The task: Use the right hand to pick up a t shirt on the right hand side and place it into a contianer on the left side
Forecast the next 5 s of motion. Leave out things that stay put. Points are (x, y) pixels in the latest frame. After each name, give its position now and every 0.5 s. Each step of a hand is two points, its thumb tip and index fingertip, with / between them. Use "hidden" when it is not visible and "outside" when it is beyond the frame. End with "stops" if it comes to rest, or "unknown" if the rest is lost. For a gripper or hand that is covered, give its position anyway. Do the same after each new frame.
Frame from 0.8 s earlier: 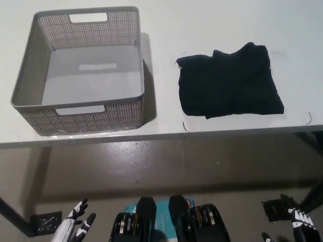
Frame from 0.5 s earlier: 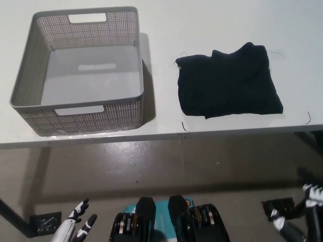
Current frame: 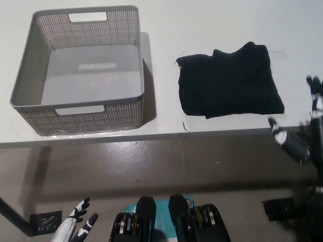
folded black t-shirt: (229, 83) (229, 83) (229, 83) (229, 83) (229, 83) (229, 83) (228, 83) (223, 76) (192, 46) (129, 7) (94, 37)
left robot hand: (96, 215)/(88, 198) (97, 212)/(89, 195) (98, 209)/(91, 192) (99, 208)/(92, 190) (101, 205)/(93, 187) (101, 201)/(94, 183) (102, 200)/(94, 182) (102, 199)/(95, 180) (104, 198)/(97, 179) (110, 197)/(103, 178) (120, 199)/(114, 180)
right robot hand: (271, 119)/(309, 78) (253, 115)/(282, 73) (235, 113)/(256, 70) (220, 117)/(240, 72) (218, 116)/(237, 69) (222, 116)/(240, 73) (238, 109)/(247, 77) (239, 89)/(246, 61) (215, 49)/(222, 26) (162, 4)/(166, 0) (113, 26)/(111, 1)

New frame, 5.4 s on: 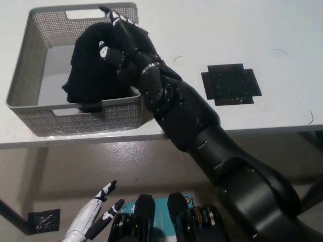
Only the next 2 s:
folded black t-shirt: (102, 67) (86, 72) (78, 72) stops
left robot hand: (123, 200)/(116, 181) (125, 202)/(118, 183) (124, 202)/(117, 183) (121, 203)/(114, 184) (118, 204)/(111, 186)
right robot hand: (101, 43)/(100, 7) (106, 39)/(102, 16) (126, 28)/(134, 8) (173, 55)/(197, 18) (211, 111)/(232, 44)

